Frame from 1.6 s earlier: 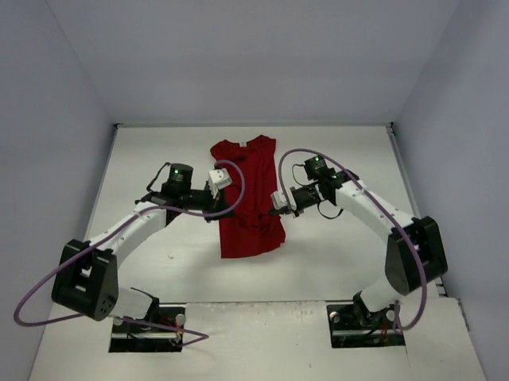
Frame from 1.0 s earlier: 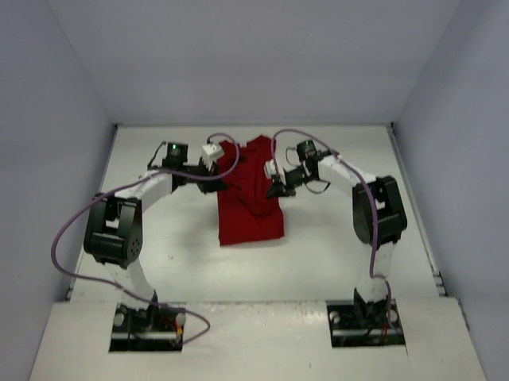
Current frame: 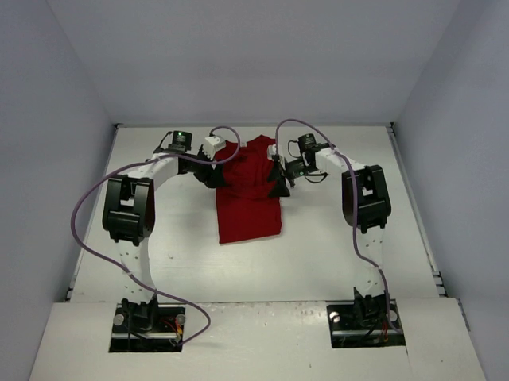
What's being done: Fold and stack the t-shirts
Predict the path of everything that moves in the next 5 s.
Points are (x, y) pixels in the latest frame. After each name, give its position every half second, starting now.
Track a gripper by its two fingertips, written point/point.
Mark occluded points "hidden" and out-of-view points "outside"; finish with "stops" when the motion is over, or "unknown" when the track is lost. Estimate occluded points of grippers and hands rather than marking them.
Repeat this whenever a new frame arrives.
red t-shirt: (247, 189) (247, 189) (247, 189) (247, 189) (247, 189) (247, 189) (247, 189) (247, 189) (247, 190) (244, 206) (246, 199)
robot's left gripper: (215, 176)/(225, 184) (211, 161)/(221, 180) (223, 233)/(216, 256) (227, 238)/(219, 253) (227, 232)/(223, 242) (224, 234)/(213, 251) (227, 236)/(219, 246) (228, 239)/(219, 247) (224, 243)/(223, 244) (218, 254)/(217, 255) (219, 190)/(219, 192)
robot's right gripper: (267, 196)/(266, 182) (280, 178)/(279, 160) (286, 242)/(278, 231) (284, 239)/(276, 231) (279, 238)/(274, 233) (276, 235)/(275, 234) (277, 236)/(276, 235) (278, 235)/(277, 234) (278, 235)/(277, 233) (277, 245)/(276, 243) (269, 180)/(268, 178)

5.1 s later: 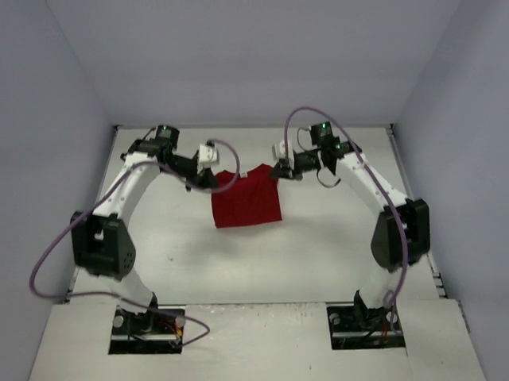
red t-shirt: (246, 198) (245, 194) (245, 190) (245, 190) (245, 188) (243, 183) (243, 183) (243, 183) (241, 181) (182, 170) (150, 165)
robot's left gripper: (219, 185)/(219, 186) (227, 173)/(227, 173) (208, 161)/(219, 166) (203, 124)/(224, 135) (241, 185)/(256, 176) (212, 165)/(225, 155) (182, 127)/(209, 131) (218, 184)/(246, 185) (226, 188)/(251, 186) (159, 180)/(185, 182) (127, 171)/(153, 171)
robot's right gripper: (268, 175)/(268, 174) (267, 169)/(267, 167) (264, 162)/(266, 151) (277, 143)/(283, 132) (299, 175)/(306, 167) (301, 173)/(308, 164) (303, 172)/(310, 163) (307, 181)/(315, 171) (308, 183)/(316, 174) (307, 185)/(315, 176) (306, 186)/(313, 177)

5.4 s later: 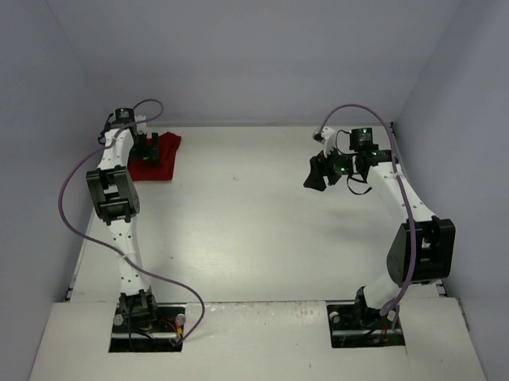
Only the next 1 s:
robot's left gripper: (130, 164)/(155, 163) (118, 135)/(150, 137) (141, 211)/(170, 214)
robot's right gripper: (304, 184)/(313, 175) (316, 166)/(335, 155) (335, 194)/(364, 185)

